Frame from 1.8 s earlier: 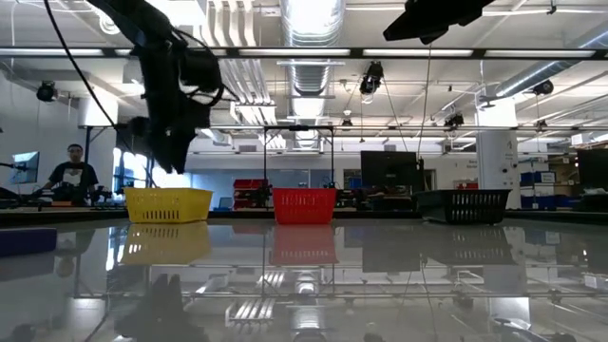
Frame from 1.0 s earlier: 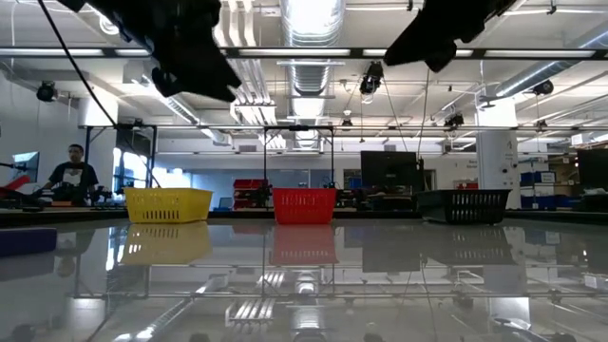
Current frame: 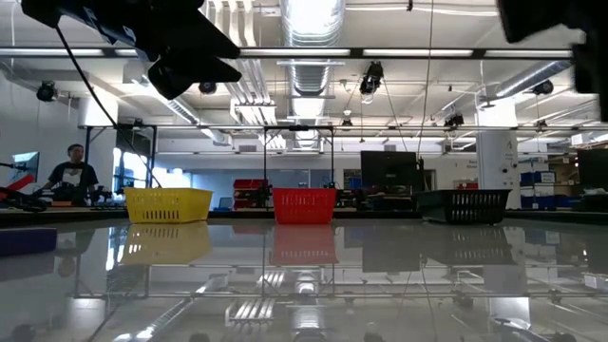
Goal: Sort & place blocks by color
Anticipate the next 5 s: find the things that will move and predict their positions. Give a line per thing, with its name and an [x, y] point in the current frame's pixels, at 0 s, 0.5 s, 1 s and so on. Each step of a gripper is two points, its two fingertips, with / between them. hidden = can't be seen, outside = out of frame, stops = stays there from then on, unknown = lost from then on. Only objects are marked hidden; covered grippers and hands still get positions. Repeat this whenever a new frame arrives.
orange block: hidden hidden hidden hidden hidden hidden [417, 164] [313, 127] [300, 170] hidden hidden
robot's left gripper: [237, 74]/[236, 55] [236, 74]/[234, 54] [235, 75]/[234, 56] [235, 77]/[234, 58] [235, 78]/[233, 59] [235, 79]/[235, 61] [237, 81]/[239, 67] [237, 81]/[239, 68] [237, 83]/[239, 70] [235, 88]/[237, 75] [231, 94]/[235, 80]
robot's right gripper: outside outside outside outside outside outside [411, 150]/[416, 151] [312, 116]/[319, 116] [300, 156]/[308, 156] [296, 166]/[309, 167] [295, 130]/[309, 133]

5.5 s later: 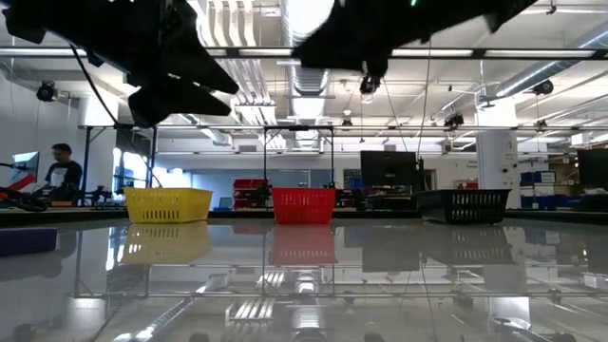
purple block: [25, 241] [25, 241] [25, 242] [25, 242] [25, 243] [69, 207] [151, 140] [173, 153] [167, 182] hidden hidden
robot's left gripper: [227, 108]/[233, 90] [205, 123]/[213, 102] [69, 157]/[81, 137] outside outside [19, 228]/[19, 230] [156, 131]/[160, 129] [187, 142]/[193, 145] [158, 182]/[164, 187] [161, 183]/[167, 187] [164, 178]/[174, 185]
robot's right gripper: [300, 56]/[308, 64] [341, 6]/[342, 15] [349, 20]/[350, 28] [349, 21]/[350, 28] [349, 22]/[350, 29] [351, 28]/[352, 34] [352, 31]/[352, 37] stops

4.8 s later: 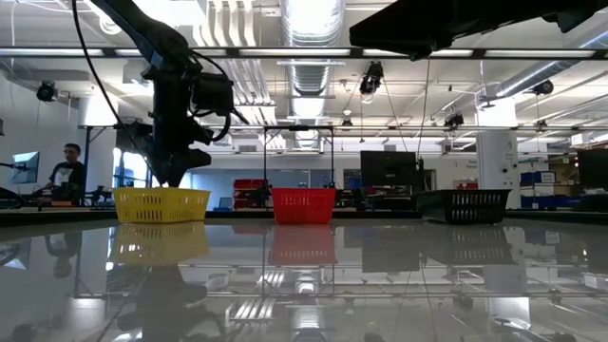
robot's left gripper: [162, 182]/[170, 188] [185, 147]/[195, 150] [233, 96]/[239, 85] [233, 94]/[238, 83] [233, 94]/[237, 84] [233, 95]/[237, 85] [235, 94]/[240, 84] [240, 87]/[246, 75] [240, 87]/[245, 76] [238, 89]/[243, 79] [222, 88]/[202, 79]
robot's right gripper: [353, 34]/[353, 39] [358, 51]/[358, 58] [474, 80]/[471, 100] outside outside outside outside [438, 120]/[447, 117] [446, 171]/[457, 167] [434, 165]/[447, 161] [390, 129]/[390, 128]

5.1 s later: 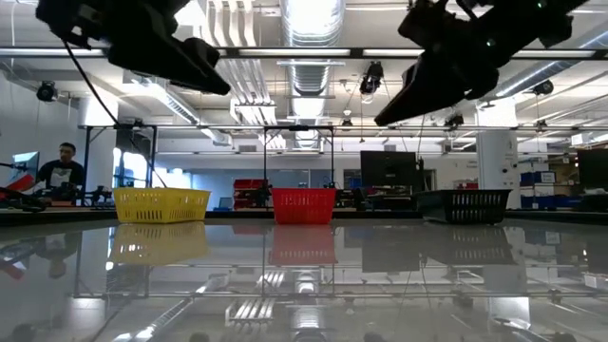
robot's left gripper: [222, 88]/[202, 80] [187, 88]/[180, 85] [157, 98]/[156, 97] [141, 101]/[140, 101] [131, 86]/[130, 85] [129, 81]/[127, 80] [129, 80]/[127, 80] [129, 83]/[128, 82] [131, 90]/[129, 89] stops
robot's right gripper: [381, 118]/[380, 119] [396, 129]/[395, 130] [436, 119]/[435, 119] [459, 103]/[457, 104] [465, 96]/[464, 97] [477, 89]/[476, 90] [489, 93]/[487, 93] [483, 96]/[482, 96] stops

